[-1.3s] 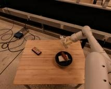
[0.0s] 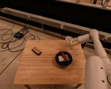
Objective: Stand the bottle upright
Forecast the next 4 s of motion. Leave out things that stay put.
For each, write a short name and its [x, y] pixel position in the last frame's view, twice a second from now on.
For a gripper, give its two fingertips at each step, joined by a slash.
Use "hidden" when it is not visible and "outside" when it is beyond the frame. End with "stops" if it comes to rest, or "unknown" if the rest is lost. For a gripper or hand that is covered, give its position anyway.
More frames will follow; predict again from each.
clear plastic bottle: [70, 44] [70, 44] [72, 43] [75, 44] [77, 45] [77, 47] [77, 48] [77, 48] [78, 48]
robot's right gripper: [69, 45]/[69, 44] [69, 45]/[69, 44] [71, 44]/[71, 44] [75, 45]/[75, 44] [76, 46]/[76, 46] [75, 48]/[76, 47] [75, 51]/[76, 45] [75, 53]/[77, 45] [75, 53]/[77, 45]

